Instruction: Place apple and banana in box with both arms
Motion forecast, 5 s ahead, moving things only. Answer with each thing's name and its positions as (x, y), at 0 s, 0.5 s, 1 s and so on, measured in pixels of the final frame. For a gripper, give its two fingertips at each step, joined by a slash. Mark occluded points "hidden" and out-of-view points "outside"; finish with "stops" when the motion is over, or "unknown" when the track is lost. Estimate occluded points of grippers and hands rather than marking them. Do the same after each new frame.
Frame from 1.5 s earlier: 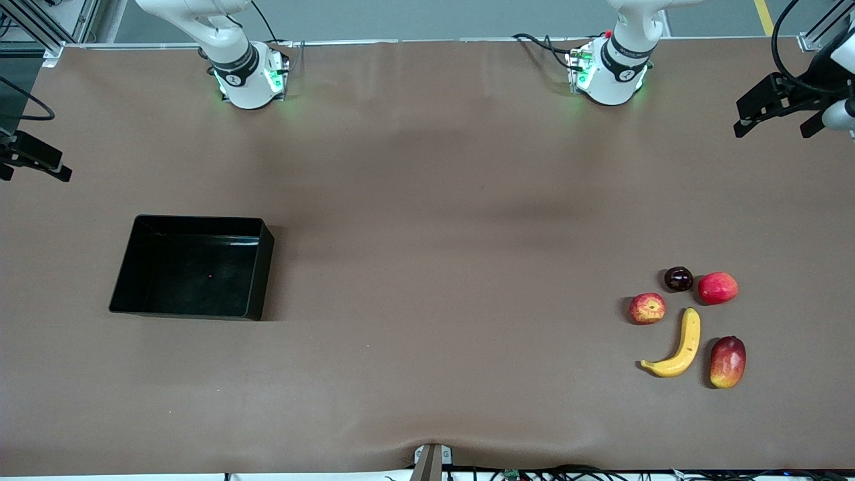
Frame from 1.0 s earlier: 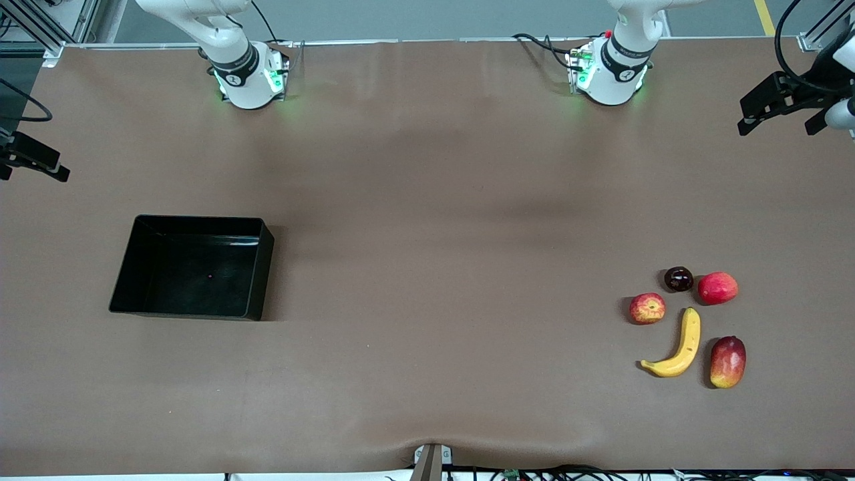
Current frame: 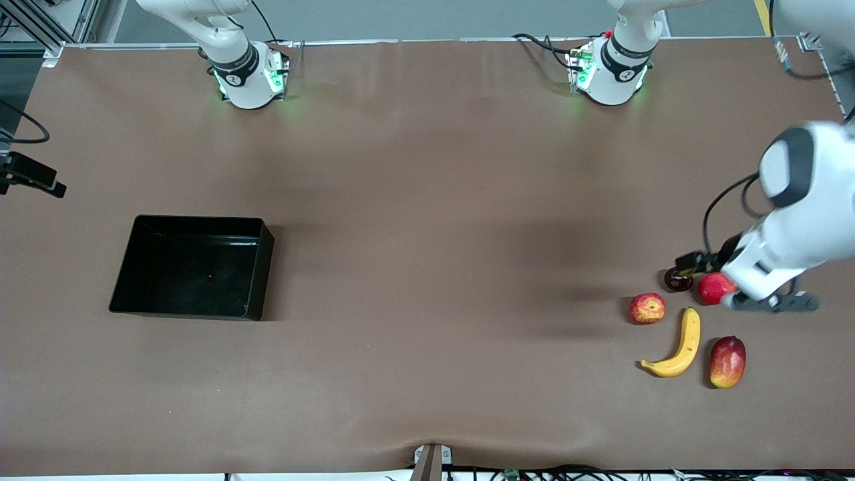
black box: (192, 267) (192, 267) (192, 267) (192, 267) (192, 267) (192, 267) (198, 264) (246, 261) (326, 265) (387, 271) (449, 276)
red-yellow apple: (648, 309) (648, 309) (648, 309) (648, 309) (648, 309) (661, 318) (651, 315) (638, 308) (609, 295) (562, 277) (515, 260)
robot's left gripper: (680, 273)/(726, 274) (653, 306)/(693, 308) (640, 312)/(677, 314) (635, 306)/(671, 308) (637, 308)/(663, 311) (650, 312)/(680, 316) (640, 311)/(670, 312) (622, 303)/(652, 301) (602, 291)/(633, 286) (548, 272)/(577, 264) (504, 255)/(532, 247)
robot's right gripper: (8, 189)/(62, 192) (16, 209)/(64, 216) (46, 240)/(89, 246) (63, 266)/(103, 268) (101, 265)/(133, 264) (128, 262)/(134, 262) (121, 263)/(123, 262) (177, 269)/(179, 269) (264, 270)/(266, 270) (344, 270)/(346, 270) (386, 266)/(388, 266)

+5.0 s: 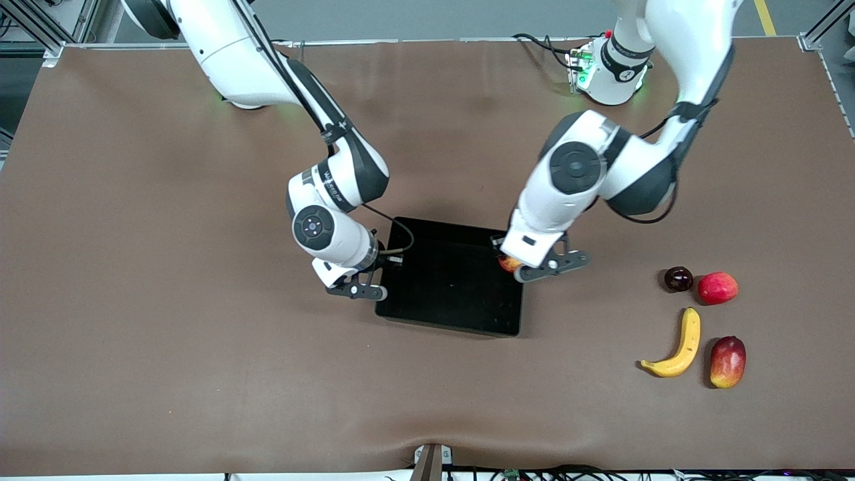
red-yellow apple: (512, 259) hidden hidden hidden (484, 265) stops
yellow banana: (679, 347) (679, 347) (679, 347) (679, 347) (679, 347) (679, 347) (679, 347) (679, 347) (680, 349) (664, 351) (611, 339)
robot's left gripper: (502, 255)/(530, 247) (474, 267)/(501, 260) (473, 269)/(499, 263) (467, 266)/(498, 258) (482, 287)/(519, 275) (579, 319)/(620, 310) (658, 338)/(701, 339) (679, 341)/(716, 351) (681, 343)/(696, 347) (671, 348)/(686, 352) (616, 336)/(632, 339)
robot's right gripper: (387, 265)/(390, 266) (359, 271)/(388, 274) (270, 266)/(313, 274) (164, 239)/(208, 252) (75, 207)/(125, 217) (16, 177)/(70, 184) (17, 182)/(72, 188) (16, 185)/(71, 191) (17, 188)/(71, 192) (4, 185)/(61, 188) (7, 179)/(63, 183)

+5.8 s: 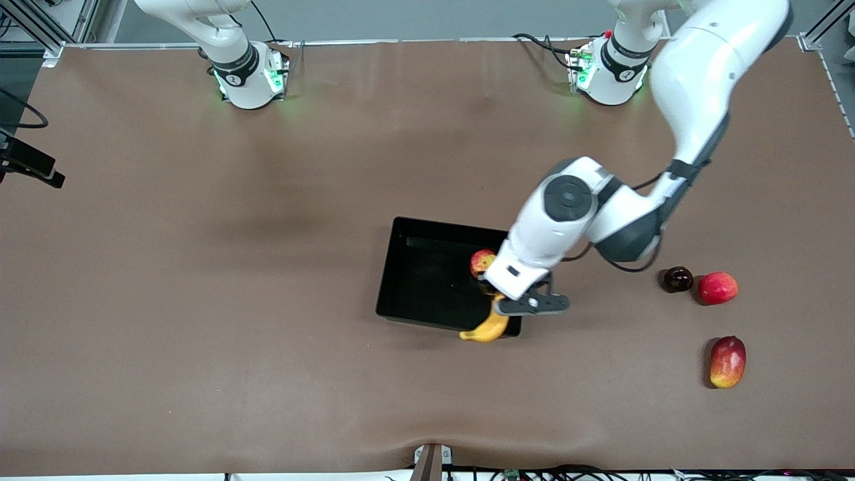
yellow banana: (493, 309) (474, 301) (455, 293) (437, 286) stops
robot's left gripper: (490, 296)/(506, 295) (448, 284)/(462, 282) (438, 278)/(451, 276) (438, 279)/(451, 277) (428, 285)/(460, 280) (511, 300)/(555, 289) (622, 294)/(674, 283) (688, 257)/(745, 246) (704, 220)/(762, 210) (729, 186)/(787, 176) (729, 178)/(786, 169)

